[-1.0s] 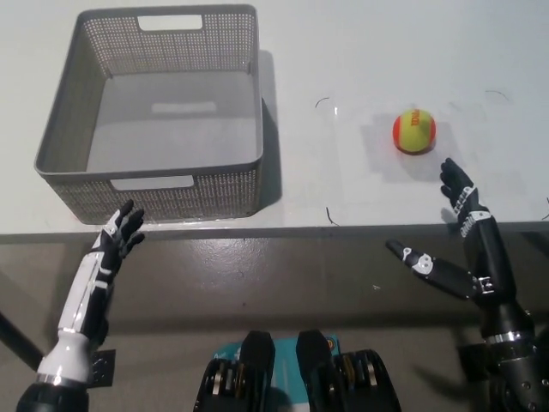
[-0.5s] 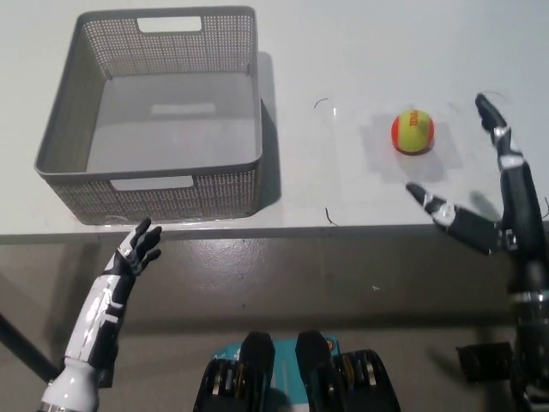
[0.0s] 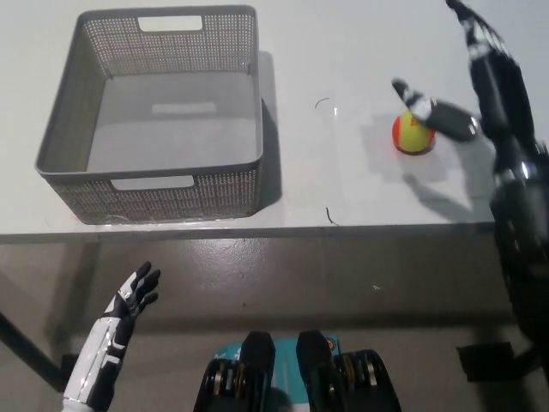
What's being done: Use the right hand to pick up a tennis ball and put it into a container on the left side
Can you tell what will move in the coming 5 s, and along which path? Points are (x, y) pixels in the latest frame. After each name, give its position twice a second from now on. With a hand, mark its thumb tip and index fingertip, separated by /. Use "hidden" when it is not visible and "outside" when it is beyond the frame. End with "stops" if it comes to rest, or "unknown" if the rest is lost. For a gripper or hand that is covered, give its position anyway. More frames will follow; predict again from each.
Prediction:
yellow and orange tennis ball: (414, 131) (414, 131) (414, 131) (414, 131) (414, 131) (414, 131) (414, 131) (414, 131) (414, 130) (430, 125) (426, 122)
left robot hand: (135, 274)/(149, 263) (138, 271)/(153, 261) (125, 276)/(140, 266) (113, 280)/(127, 269) (107, 284)/(120, 273) (103, 286)/(117, 275) (98, 287)/(112, 275) (83, 289)/(96, 277) (76, 294)/(90, 282) (78, 287)/(93, 275) (78, 284)/(92, 272)
right robot hand: (394, 82)/(448, 0) (353, 64)/(399, 0) (356, 77)/(394, 12) (364, 102)/(400, 41) (370, 116)/(406, 60) (363, 131)/(398, 79) (360, 140)/(391, 90) (363, 145)/(393, 95) (383, 143)/(414, 92) (406, 149)/(440, 101) (404, 126)/(427, 100)

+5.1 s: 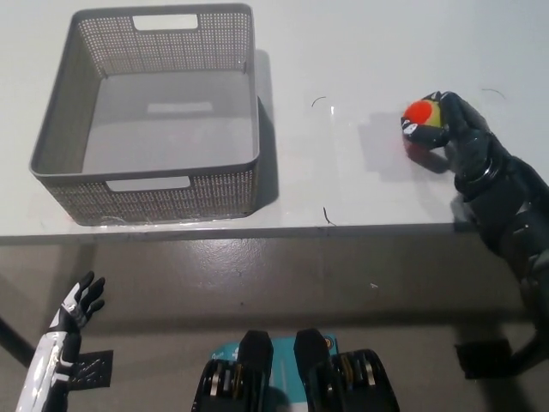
yellow and orange tennis ball: (425, 121) (417, 97) (377, 0) hidden (171, 20) (151, 88) (132, 149) (100, 158) stops
left robot hand: (78, 283)/(92, 272) (73, 284)/(88, 272) (77, 284)/(91, 273) (85, 285)/(99, 273) (92, 282)/(106, 270) (96, 280)/(110, 268) (97, 278)/(111, 267) (98, 280)/(112, 269) (98, 297)/(112, 286) (104, 313)/(119, 301) (107, 310)/(122, 300)
right robot hand: (402, 119)/(423, 100) (399, 88)/(412, 76) (356, 0)/(375, 0) (223, 0)/(239, 0) (145, 22)/(154, 9) (130, 72)/(143, 26) (142, 85)/(172, 22) (173, 54)/(223, 0) (307, 238)/(347, 157) (389, 334)/(447, 260) (412, 355)/(476, 287)

